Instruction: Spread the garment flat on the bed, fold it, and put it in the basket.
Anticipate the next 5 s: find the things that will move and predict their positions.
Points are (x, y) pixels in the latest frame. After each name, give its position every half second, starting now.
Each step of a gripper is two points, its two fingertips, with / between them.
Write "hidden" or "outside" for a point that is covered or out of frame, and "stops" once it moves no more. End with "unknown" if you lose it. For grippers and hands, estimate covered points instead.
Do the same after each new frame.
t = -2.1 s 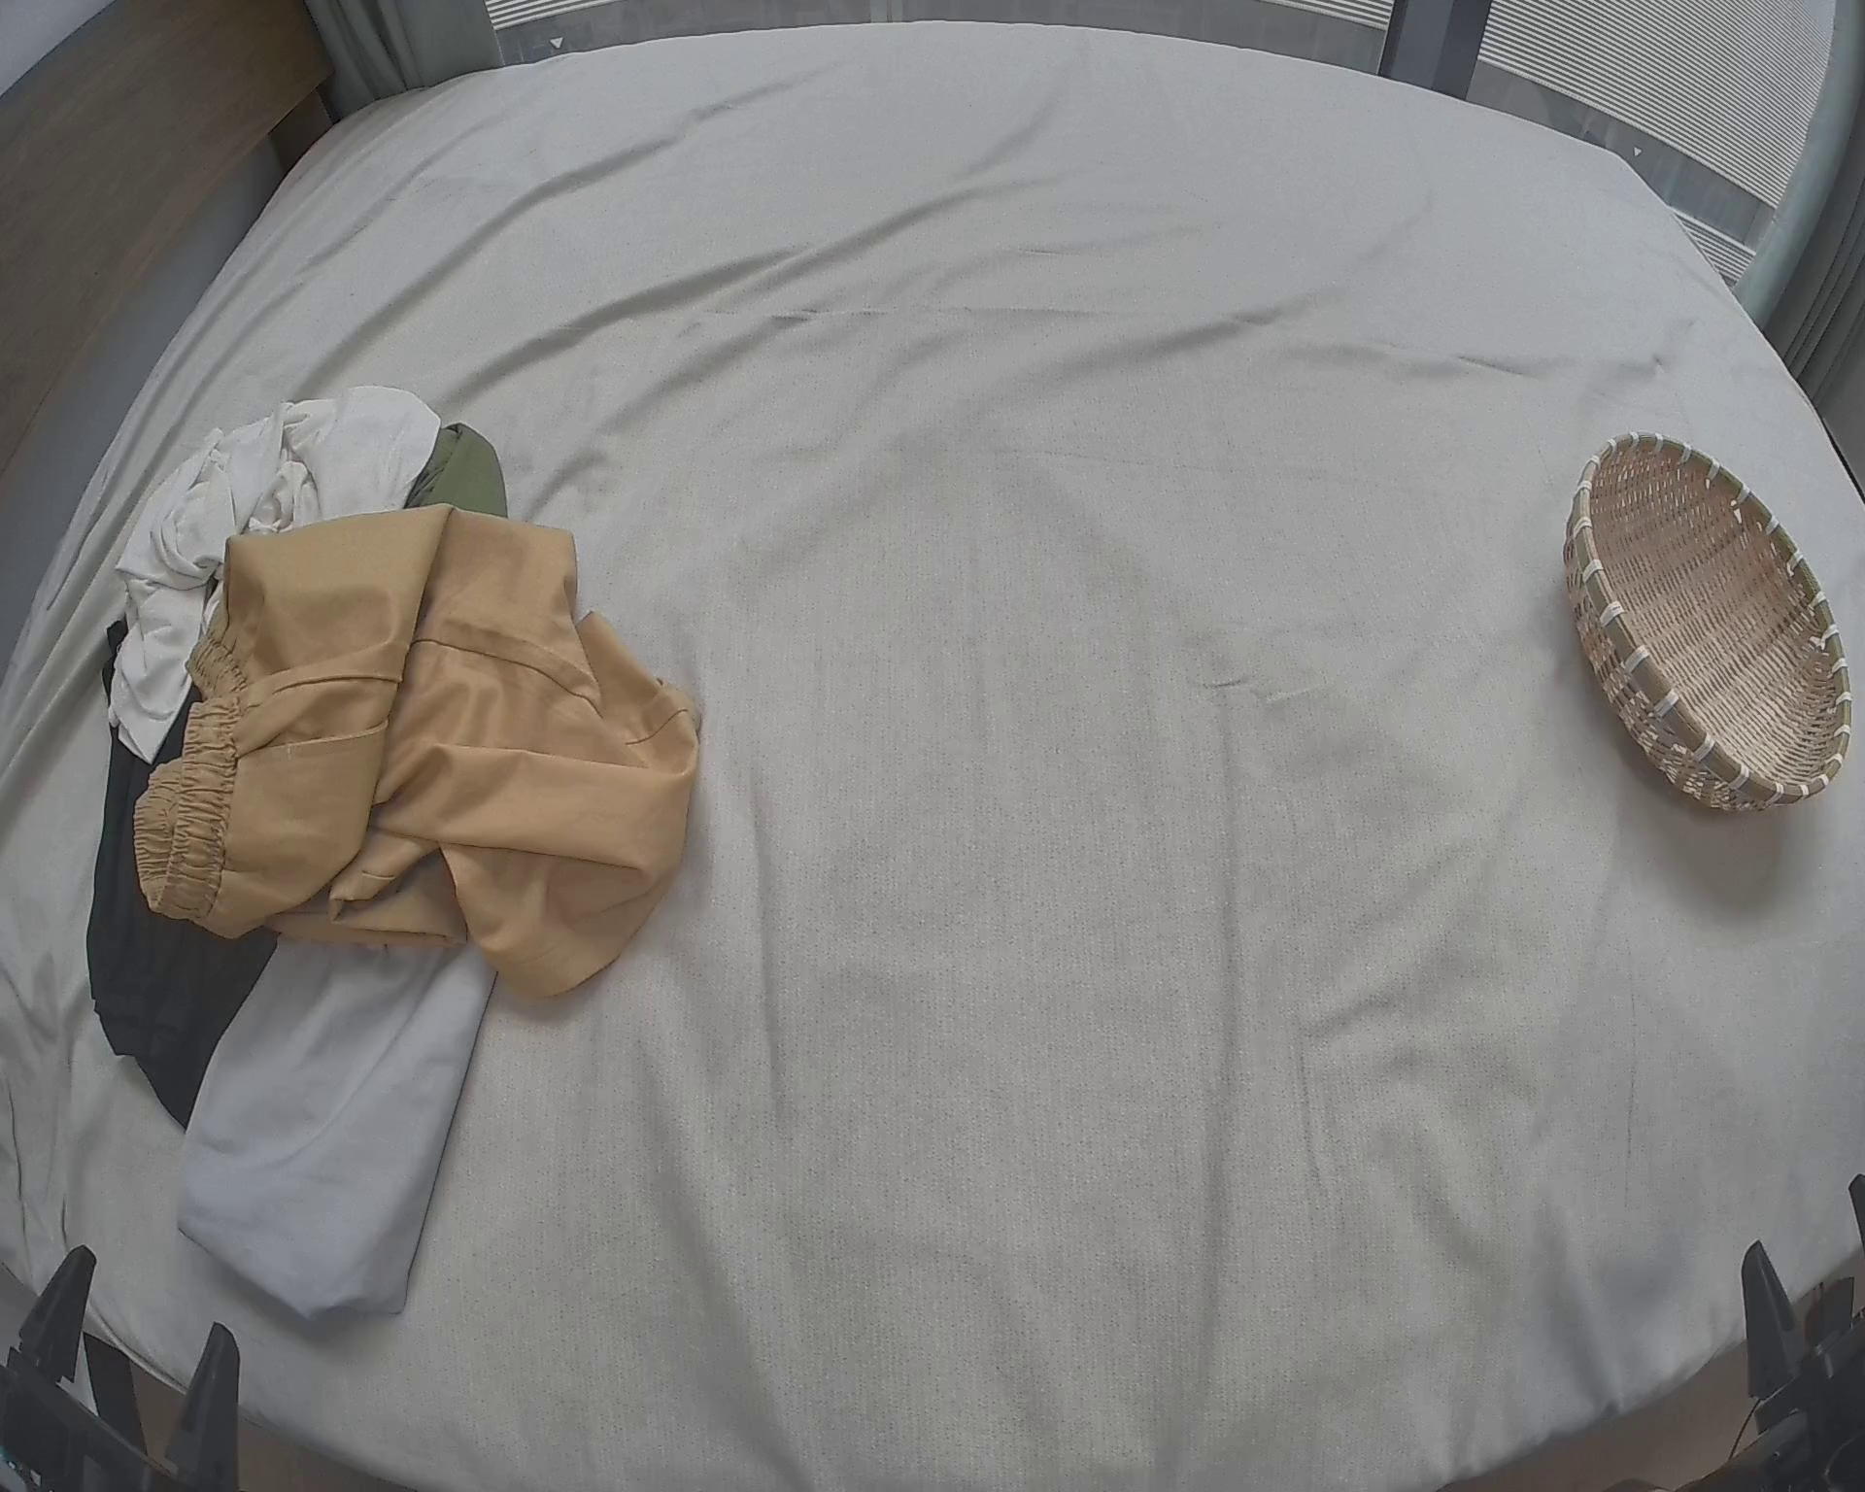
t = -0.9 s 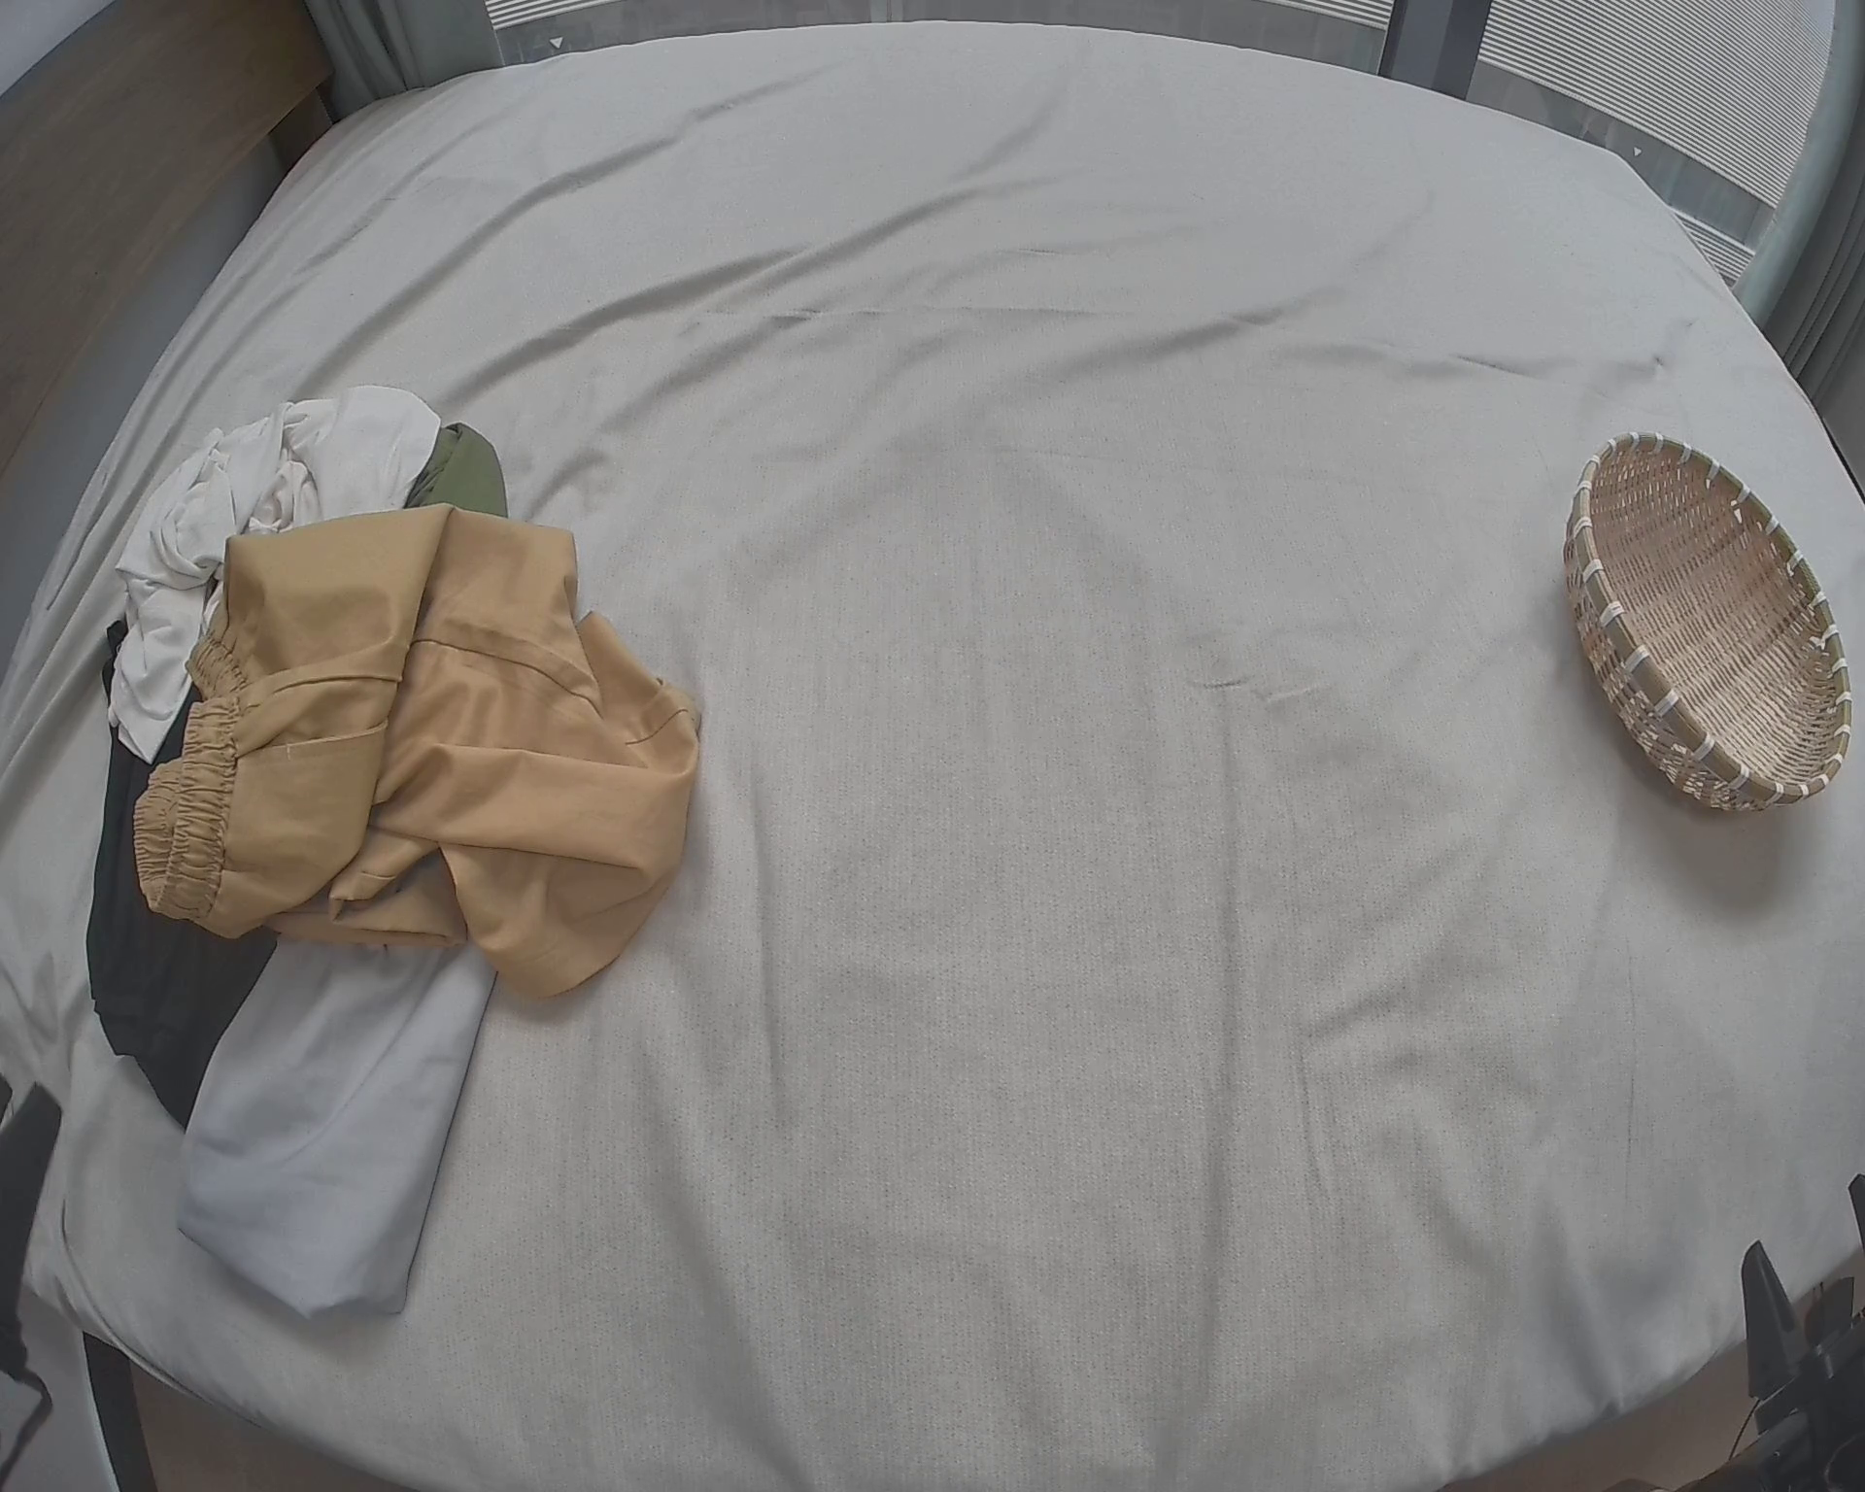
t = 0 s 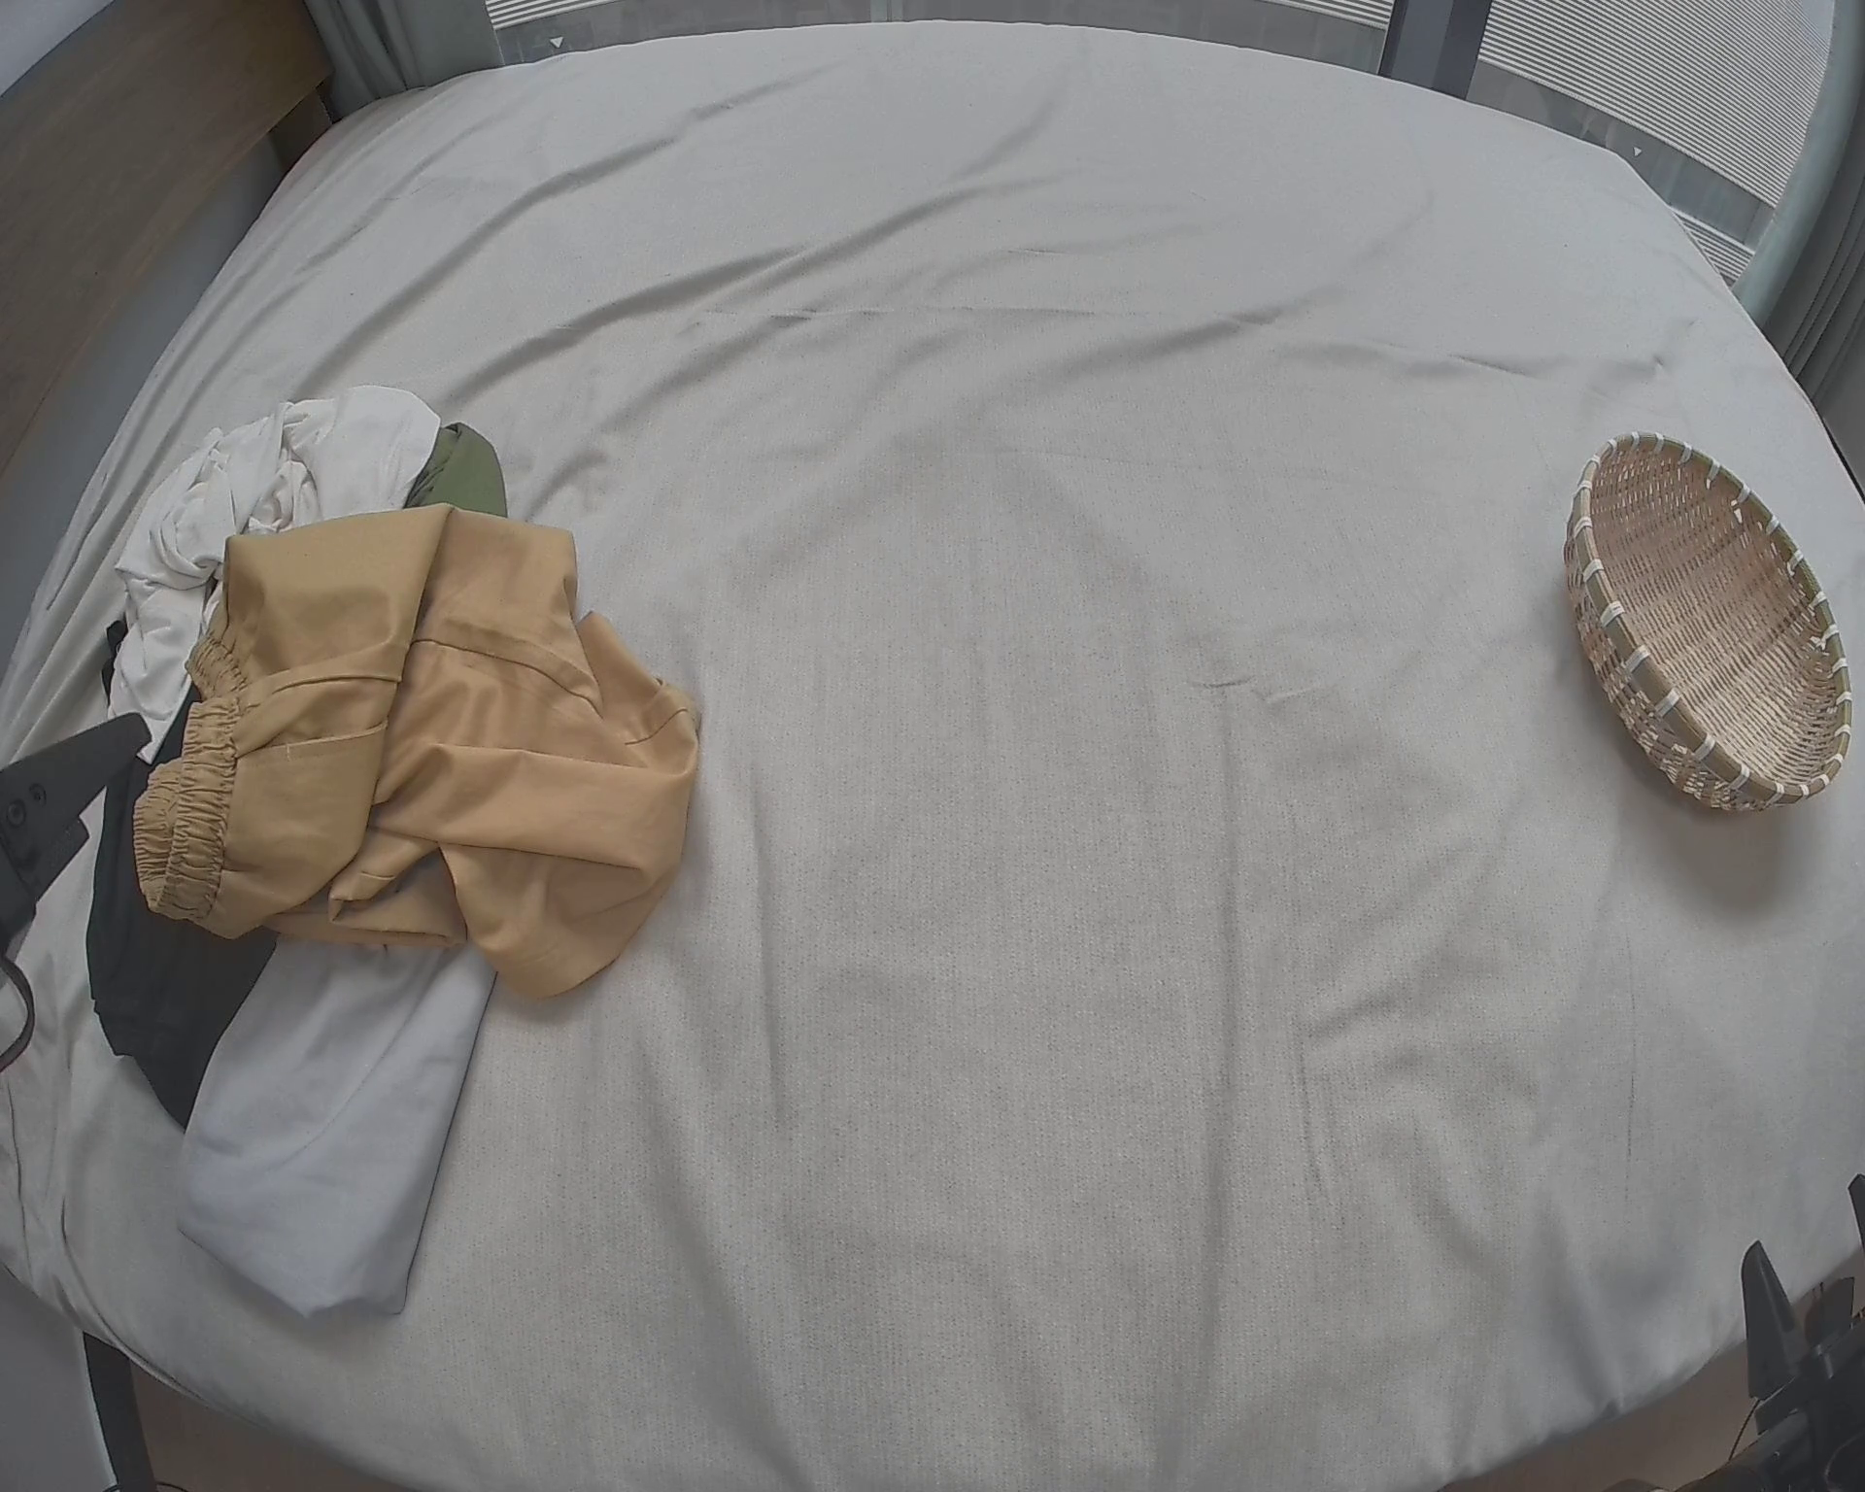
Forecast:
tan drawstring shorts: (425, 746) (425, 746) (425, 746) (425, 746) (425, 746) (428, 749) (431, 746) (431, 747) (432, 748) (438, 733) (481, 687)
robot's left gripper: (83, 817)/(139, 721) (130, 792)/(184, 699) (173, 761)/(227, 670) (231, 734)/(290, 646) (262, 730)/(324, 648) (298, 710)/(320, 685) (307, 699)/(311, 694) (278, 719)/(343, 666) (310, 712)/(314, 708) (333, 614)/(335, 609) (529, 307)/(532, 296)

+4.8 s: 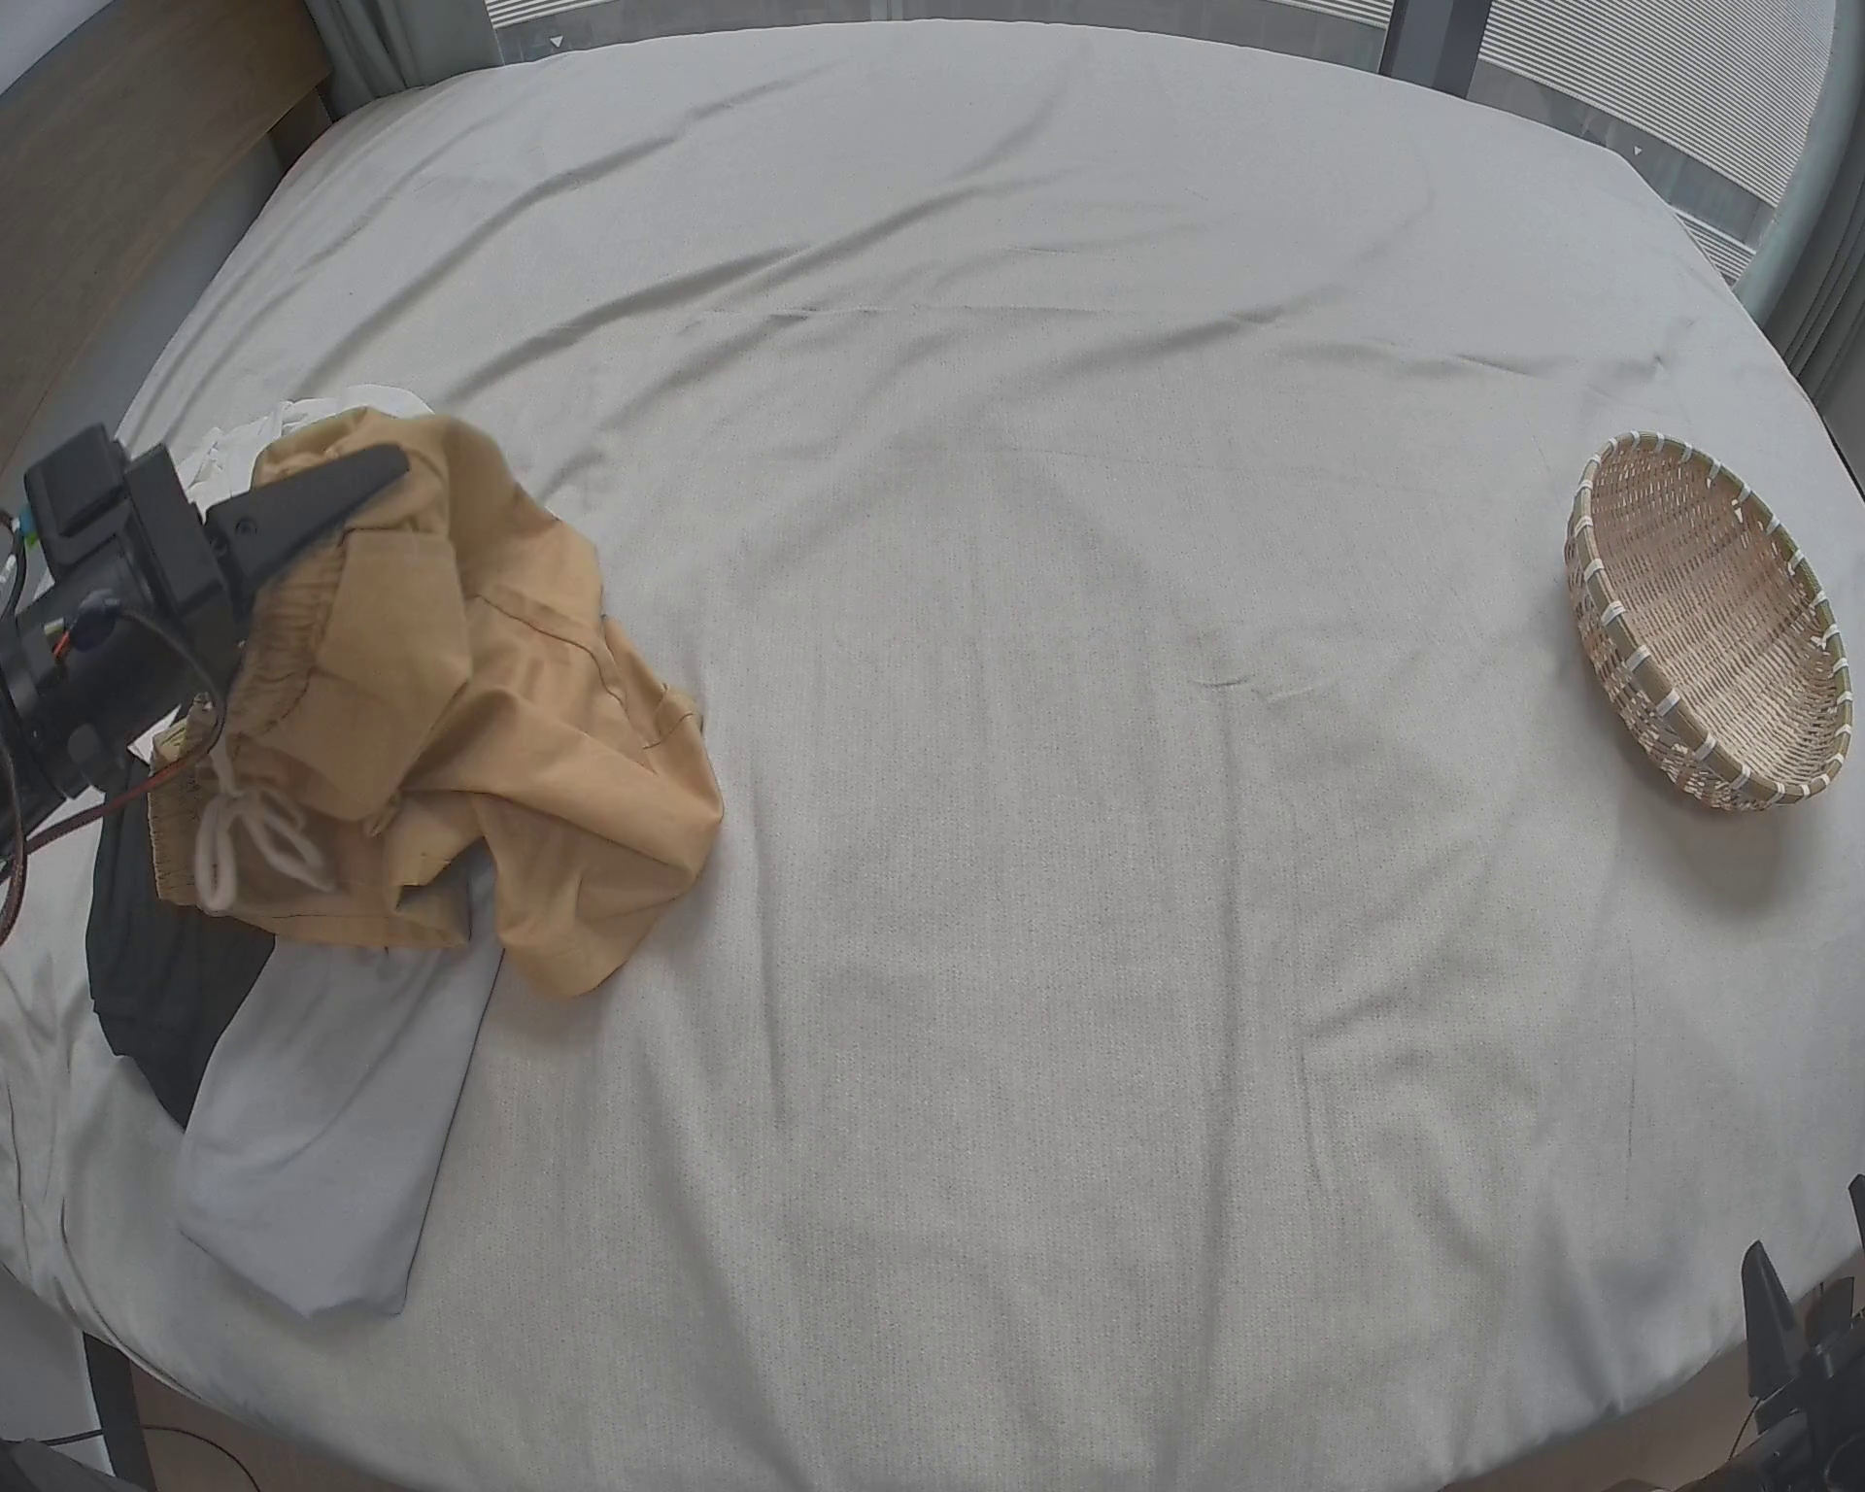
tan drawstring shorts: (443, 714) (539, 647) (709, 509) (850, 477) (830, 465) (858, 490) (887, 515) (903, 530) (903, 530) (898, 521) (893, 512)
robot's left gripper: (418, 428)/(420, 421) (714, 235)/(720, 222) outside outside outside outside outside outside outside outside outside
robot's right gripper: (1766, 1236)/(1862, 1173) (1766, 1236)/(1862, 1174) (1766, 1236)/(1862, 1173) (1766, 1236)/(1862, 1173) (1766, 1236)/(1862, 1174) (1767, 1235)/(1862, 1174) (1766, 1235)/(1862, 1173) (1780, 1223)/outside (1823, 1101)/outside (1630, 870)/(1668, 865) (1371, 832)/(1450, 846)

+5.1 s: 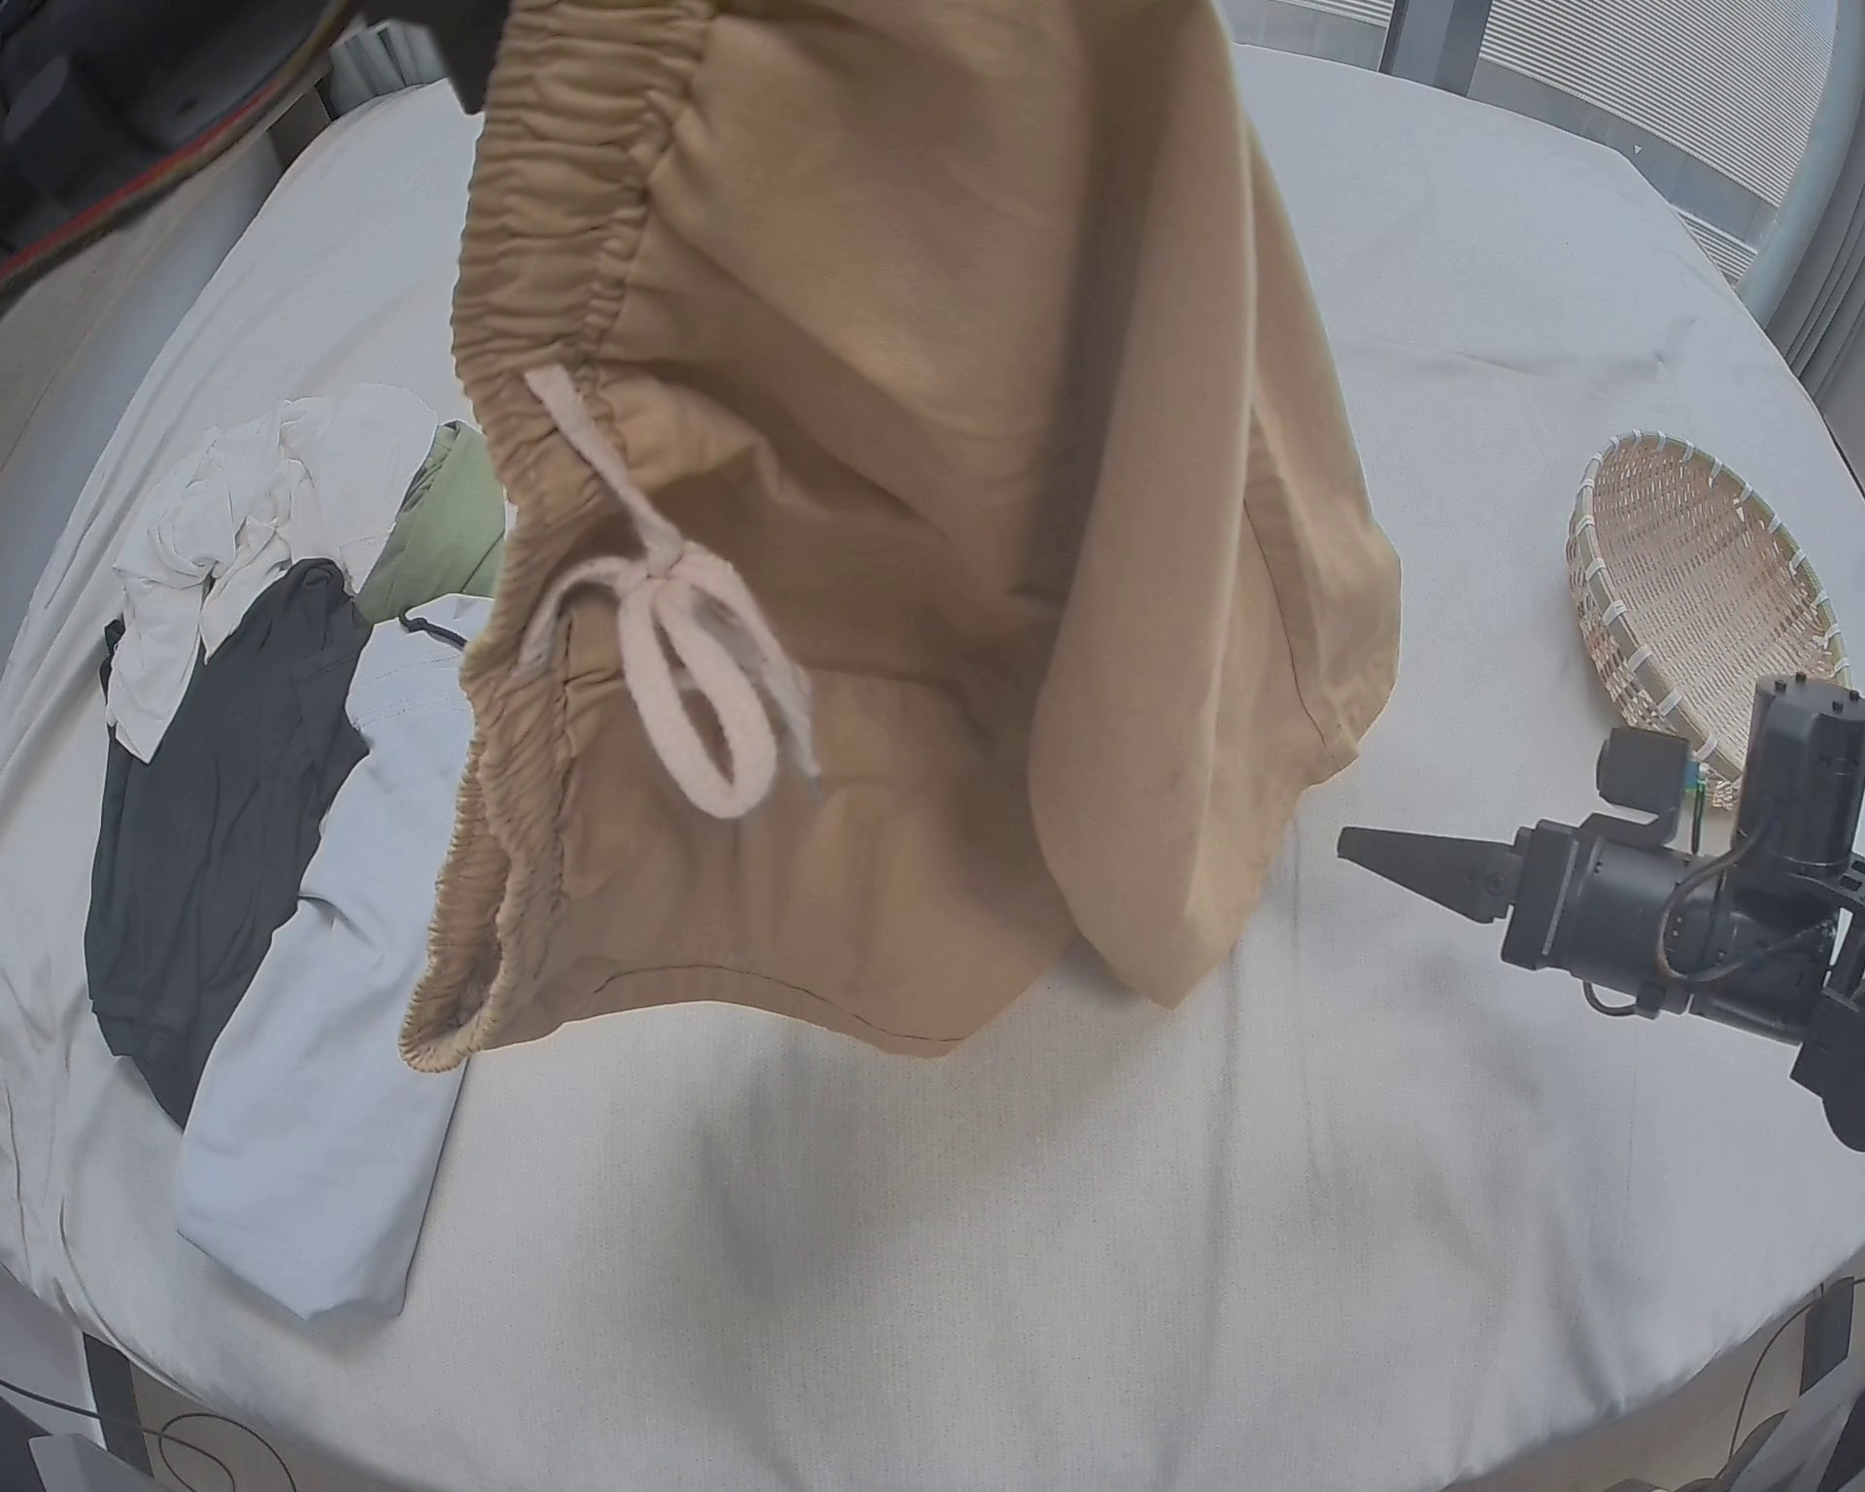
tan drawstring shorts: (892, 510) (896, 512) (897, 516) (897, 532) (912, 556) (1007, 552) (1015, 547) (1032, 728) (1036, 797) stops
robot's left gripper: outside outside outside outside outside outside (669, 131)/(671, 109) (641, 576)/(644, 565) (650, 626)/(651, 616) (646, 649)/(647, 640) (638, 621)/(639, 611)
robot's right gripper: (1342, 811)/(1424, 826) (1265, 742)/(1352, 756) (1254, 740)/(1282, 741) (1350, 726)/(1354, 726) (1629, 618)/(1628, 620) (1848, 446)/(1845, 450) (1861, 418)/(1858, 423) (1667, 686)/(1667, 689) (1553, 861)/(1555, 863) (1483, 796)/(1527, 830) (1431, 752)/(1465, 796)

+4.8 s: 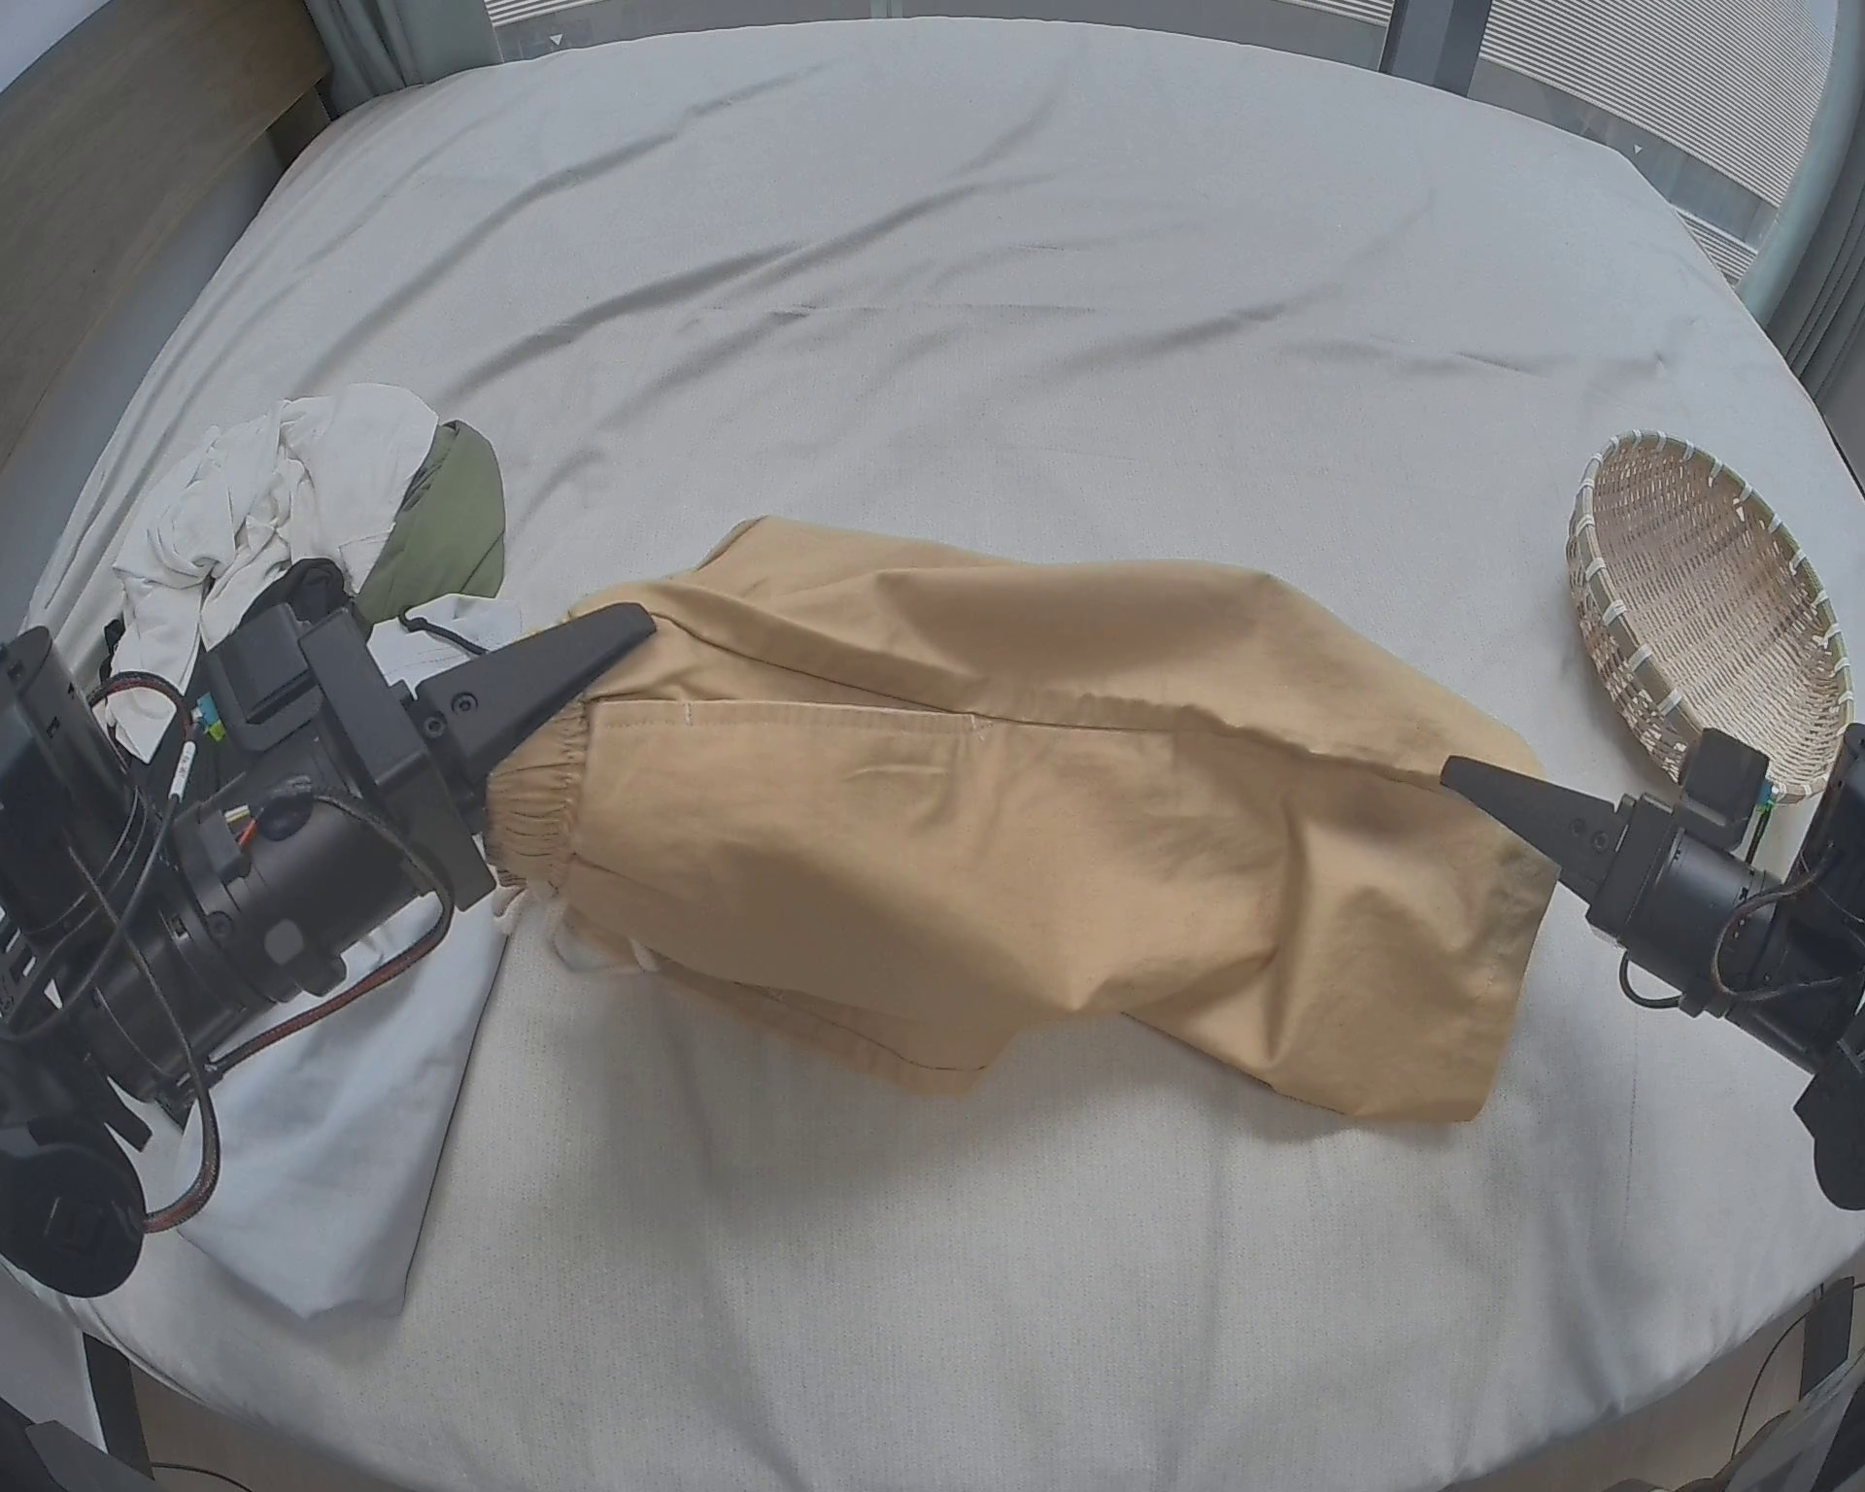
tan drawstring shorts: (1026, 801) (1031, 796) (1030, 772) (1016, 667) (1021, 547) (963, 424) (947, 390) (947, 473) (947, 629) (970, 681) (971, 682)
robot's left gripper: (638, 623)/(638, 613) (642, 627)/(643, 617) (612, 549)/(610, 539) (543, 299)/(539, 286) (415, 107)/(411, 92) outside outside (218, 12)/outside (265, 310)/(261, 294) (476, 313)/(477, 302) (563, 288)/(566, 280)
robot's right gripper: (1455, 748)/(1488, 792) (1440, 771)/(1449, 783) (1520, 712)/(1521, 714) (1699, 584)/(1698, 587) (1824, 338)/(1821, 343) outside outside outside (1824, 295)/(1822, 302) (1630, 321)/(1630, 326) (1518, 301)/(1519, 306)

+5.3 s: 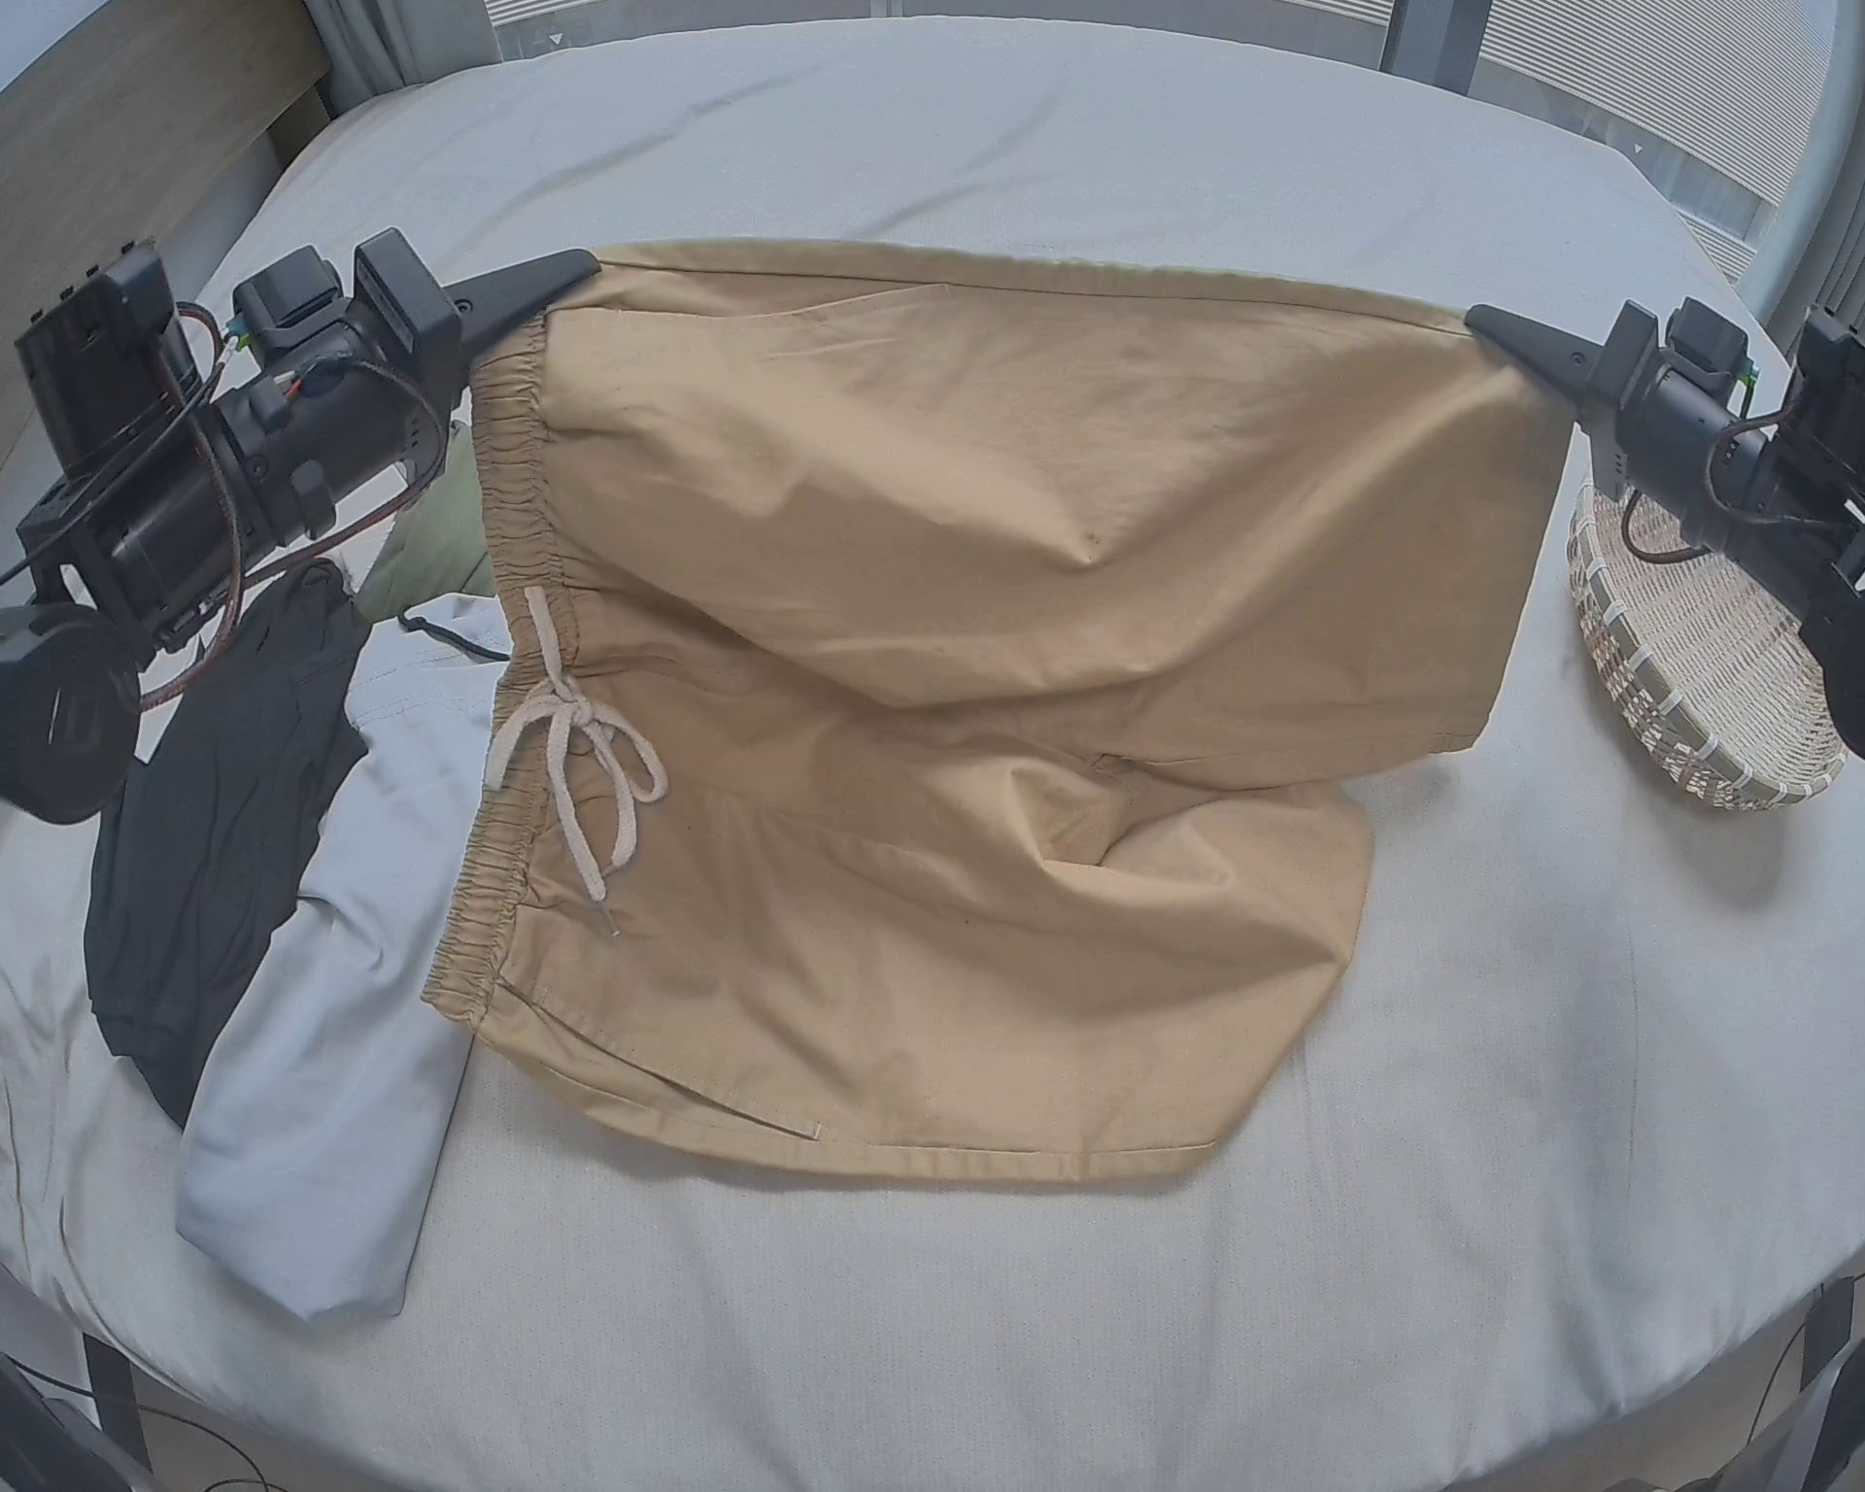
tan drawstring shorts: (968, 679) (956, 716) (944, 753) (932, 790) (932, 790) (936, 790) (950, 793) (952, 797) (953, 799) (953, 799) (962, 780)
robot's left gripper: (583, 267)/(586, 258) (562, 359)/(617, 237) (525, 479)/(594, 346) (444, 567)/(499, 401) (377, 598)/(405, 410) (362, 601)/(382, 417) (365, 608)/(382, 431) (366, 614)/(385, 438) (372, 635)/(389, 469) (376, 650)/(392, 489) (376, 648)/(392, 488)
robot's right gripper: (1473, 293)/(1474, 297) (1406, 249)/(1450, 341) (1428, 521)/(1473, 605) (1412, 704)/(1454, 755) (1307, 741)/(1361, 779) (1351, 784)/(1353, 786) (1477, 817)/(1479, 818) (1465, 834)/(1498, 852) (1416, 799)/(1464, 864) (1394, 784)/(1412, 823) (1425, 694)/(1427, 701)

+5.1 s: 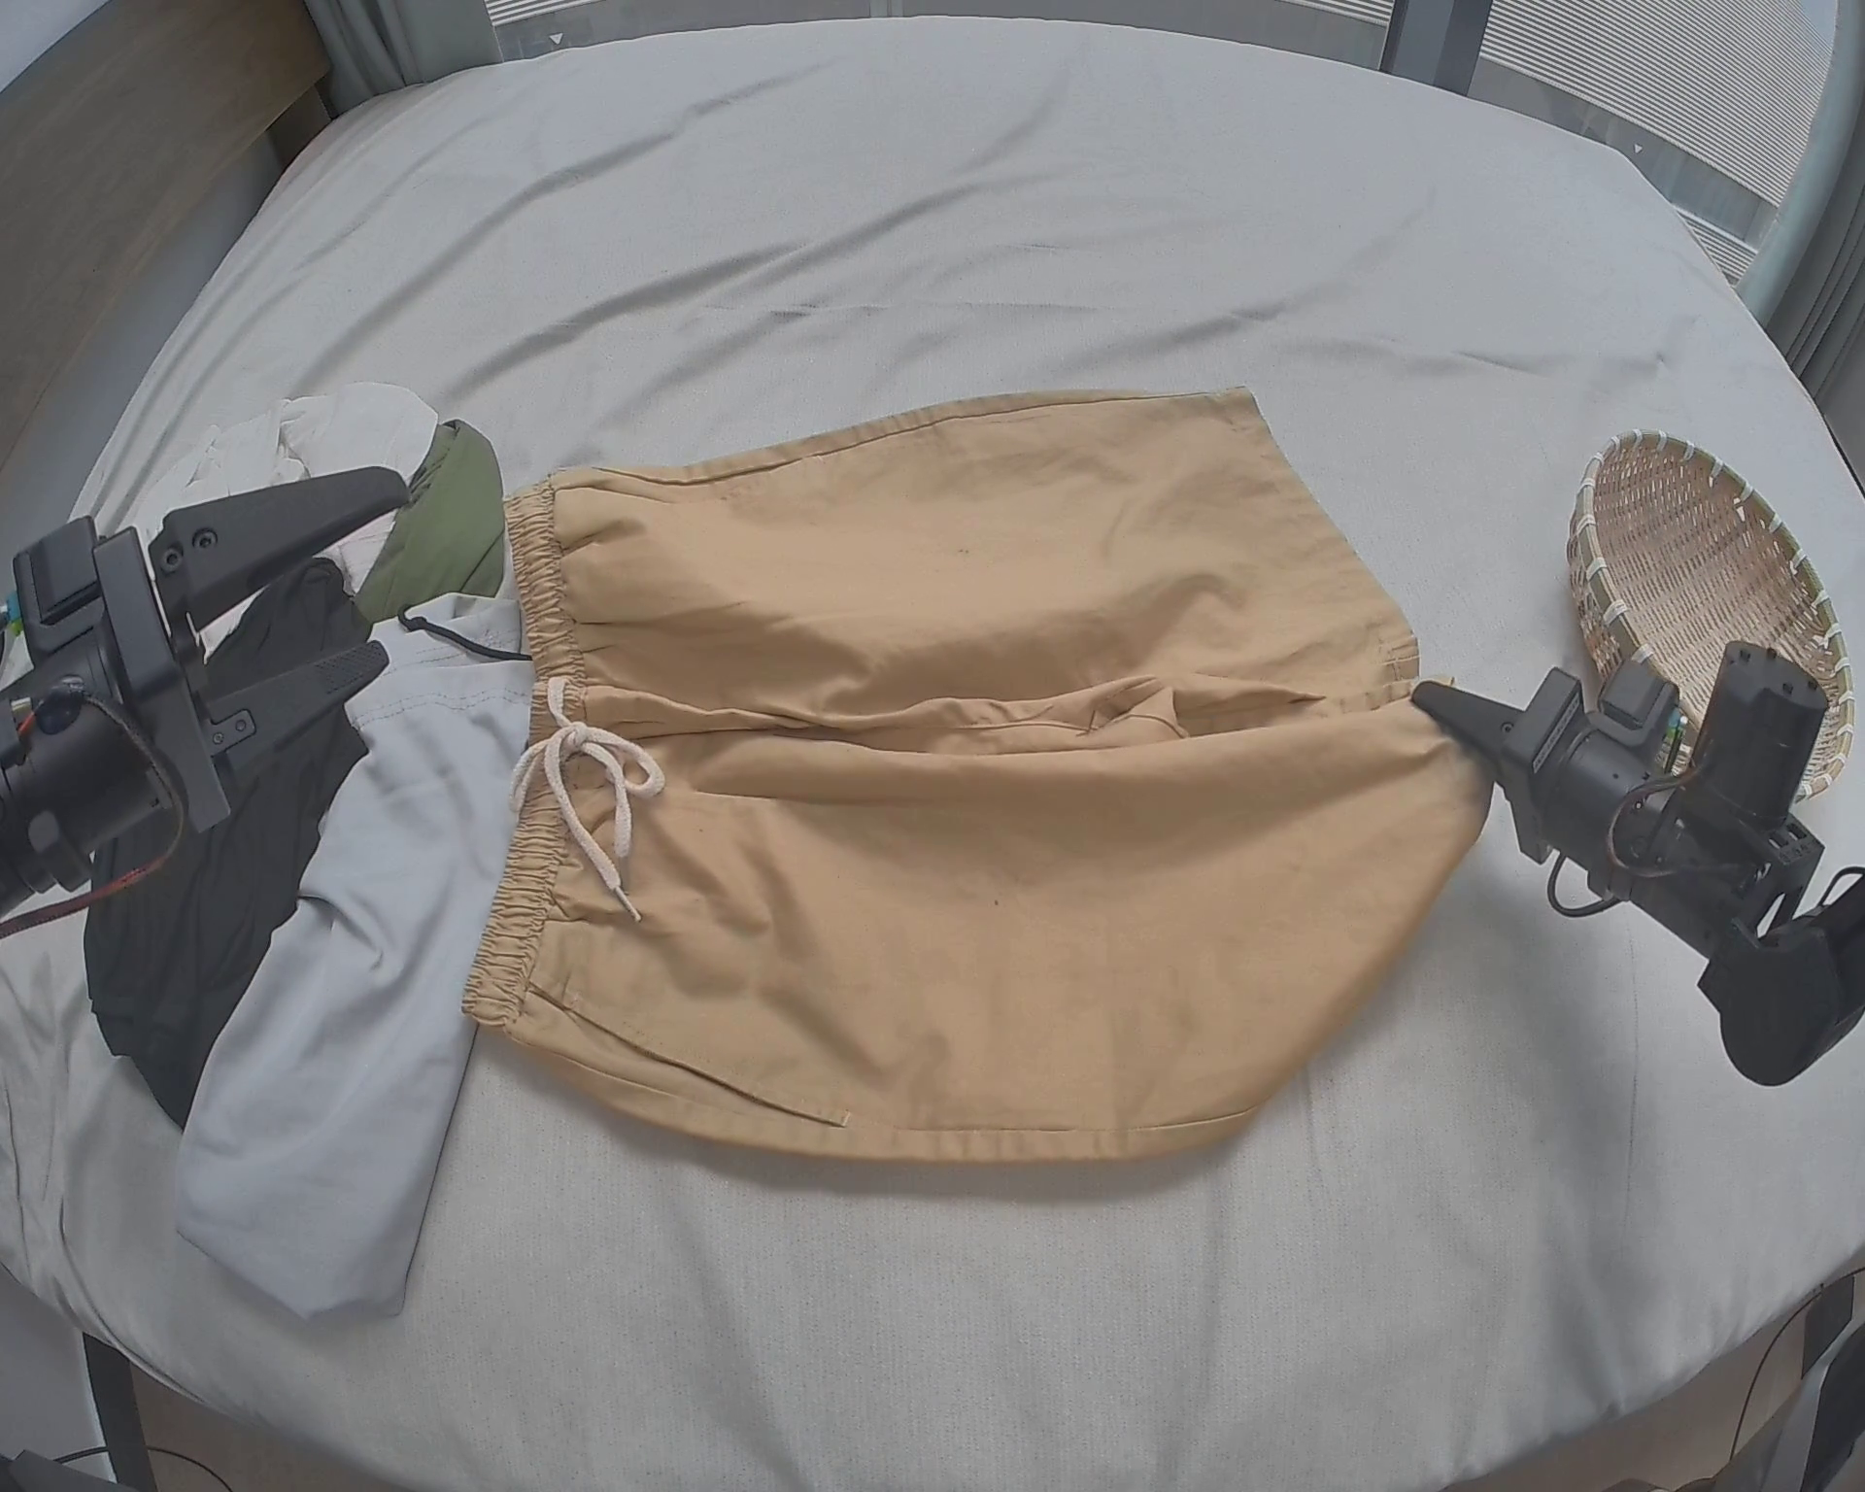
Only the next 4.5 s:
robot's left gripper: (375, 643)/(391, 483) (373, 635)/(388, 479) (378, 658)/(393, 507) (376, 658)/(384, 512) (374, 656)/(380, 510) (385, 679)/(398, 540) (444, 969)/(500, 905) (474, 1020)/(541, 958) (499, 1005)/(564, 945) (536, 977)/(542, 972)
robot's right gripper: (1430, 668)/(1433, 675) (1402, 572)/(1418, 613) (1418, 727)/(1474, 790) (1356, 779)/(1407, 822) (1388, 894)/(1424, 923) (1560, 742)/(1538, 825) (1644, 747)/(1639, 826) (1654, 758)/(1647, 833) (1660, 753)/(1651, 827) (1628, 826)/(1629, 887)

